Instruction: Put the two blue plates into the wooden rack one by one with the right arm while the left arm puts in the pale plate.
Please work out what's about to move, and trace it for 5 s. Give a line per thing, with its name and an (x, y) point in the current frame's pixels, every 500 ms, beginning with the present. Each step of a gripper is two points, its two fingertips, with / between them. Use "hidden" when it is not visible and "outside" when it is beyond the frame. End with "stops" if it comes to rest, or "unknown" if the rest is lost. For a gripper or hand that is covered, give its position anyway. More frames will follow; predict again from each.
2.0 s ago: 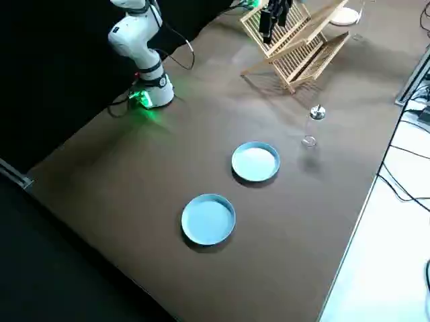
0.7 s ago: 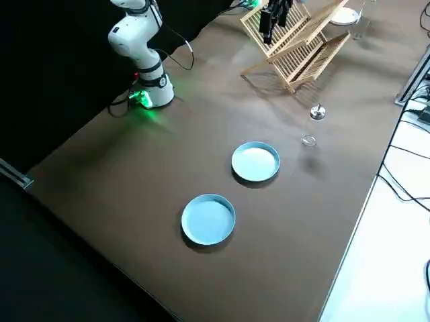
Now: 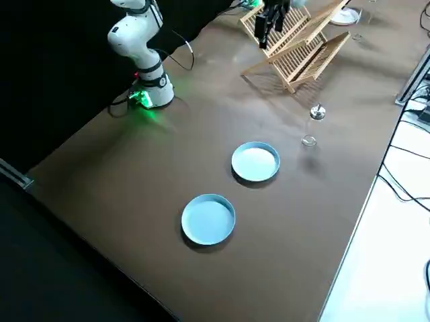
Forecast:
blue plate: (255, 162) (255, 162) (255, 162) (255, 162) (256, 162) (255, 146) (253, 120) (242, 73) (242, 40) (256, 31) (269, 23)
pale plate: (343, 16) (340, 11) (338, 5) (337, 1) hidden hidden (295, 9) hidden hidden hidden hidden
left gripper: (263, 48)/(278, 31) (257, 92)/(271, 79) (251, 137)/(263, 128) (246, 174)/(257, 168) (248, 177)/(254, 173) (249, 161)/(252, 158) (248, 133)/(252, 131) (240, 84)/(243, 82) (241, 50)/(244, 48) (253, 41)/(256, 39) (265, 32)/(268, 30)

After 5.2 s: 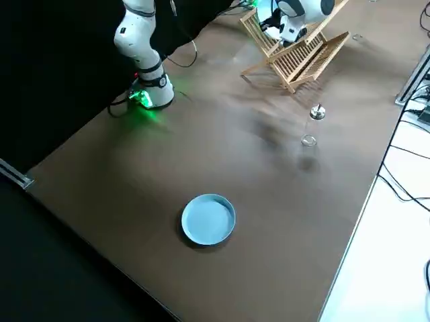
blue plate: (274, 19) (273, 25) (271, 31) hidden hidden (271, 31) stops
blue plate: (208, 219) (208, 219) (208, 219) (208, 219) (208, 219) (208, 219) (207, 217) (206, 214) (206, 210) (210, 192) (213, 174)
left gripper: (270, 28)/(273, 26) (267, 36)/(274, 29) (265, 44)/(275, 32) (241, 117)/(257, 106) (214, 169)/(231, 159) (187, 217)/(201, 207) (183, 225)/(194, 218) (185, 224)/(192, 219) (188, 221)/(192, 218) (196, 204)/(200, 201) (204, 187)/(208, 185)

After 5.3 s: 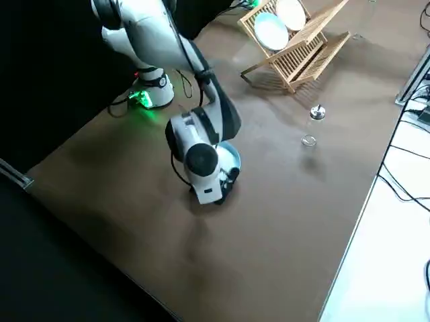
blue plate: (216, 162) (222, 102) (228, 42) (251, 21) (269, 12) (271, 18) (272, 25) (272, 27) stops
left gripper: (210, 176)/(213, 174) (218, 115)/(221, 112) (225, 54)/(229, 51) (248, 32)/(251, 29) (266, 22)/(269, 19) (266, 28)/(270, 25) (267, 33)/(271, 30) (266, 38)/(274, 30) (265, 42)/(278, 30) (275, 42)/(288, 27) (286, 42)/(298, 24)

